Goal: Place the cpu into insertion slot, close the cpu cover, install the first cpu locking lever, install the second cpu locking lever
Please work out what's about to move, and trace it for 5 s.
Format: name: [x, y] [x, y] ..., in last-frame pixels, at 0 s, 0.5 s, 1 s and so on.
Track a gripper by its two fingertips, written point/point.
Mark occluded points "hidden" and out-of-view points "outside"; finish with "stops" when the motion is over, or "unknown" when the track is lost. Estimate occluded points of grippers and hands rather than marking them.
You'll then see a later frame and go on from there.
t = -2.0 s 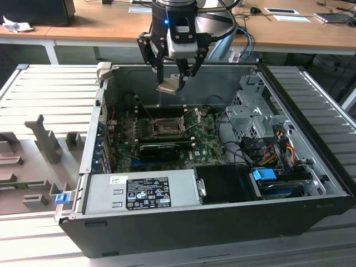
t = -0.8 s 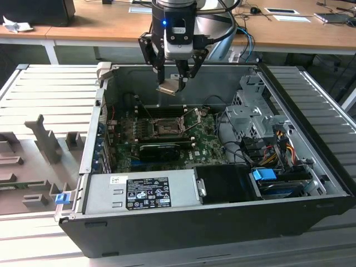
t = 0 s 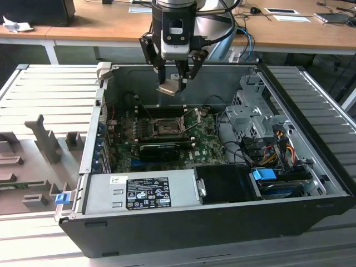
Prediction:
square silver CPU: [170, 87] [170, 87] [170, 87] [170, 87] [171, 88] [171, 90] [171, 91] [171, 92] stops
gripper: [182, 93]/[164, 87] [182, 94]/[165, 87] [182, 94]/[165, 87] [182, 95]/[166, 87] [182, 96]/[167, 88] [182, 98]/[167, 90] [182, 100]/[168, 91] [182, 101]/[169, 92] stops

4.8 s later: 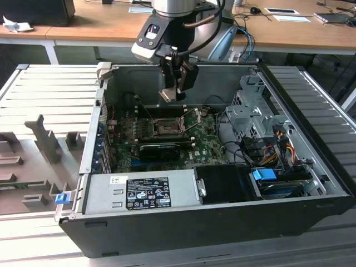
gripper: [181, 103]/[171, 92] [181, 104]/[171, 93] [180, 106]/[171, 95] [180, 107]/[171, 96] [180, 107]/[172, 96] [180, 108]/[172, 96] [180, 108]/[172, 97] [180, 109]/[173, 97] stops

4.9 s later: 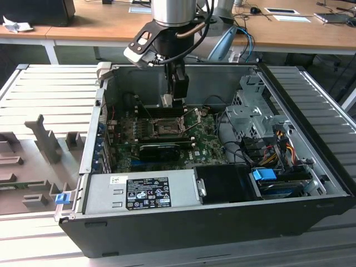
square silver CPU: [171, 101] [171, 102] [171, 104] [171, 105] [171, 106] [171, 107] [171, 108] [171, 109] [171, 111] [170, 112] [170, 115]
gripper: [179, 111]/[174, 99] [178, 112]/[175, 99] [178, 114]/[175, 102] [178, 116]/[175, 104] [178, 117]/[175, 105] [178, 117]/[175, 105] [178, 119]/[175, 106] [177, 120]/[175, 107] [177, 121]/[175, 109] [177, 123]/[175, 111] [177, 126]/[174, 114]

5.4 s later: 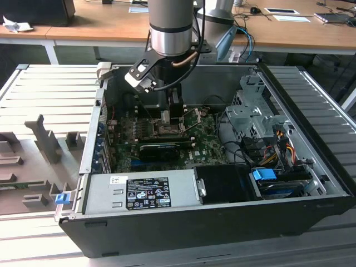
square silver CPU: [170, 117] [169, 119] [169, 122] [169, 123] [169, 125] [169, 126] [169, 123] [168, 123] [168, 124] stops
gripper: [177, 128]/[174, 116] [176, 131]/[173, 119] [176, 133]/[173, 121] [176, 135]/[173, 122] [176, 136]/[173, 124] [175, 137]/[173, 124] [175, 133]/[173, 121] [175, 133]/[172, 121] [174, 135]/[172, 123] stops

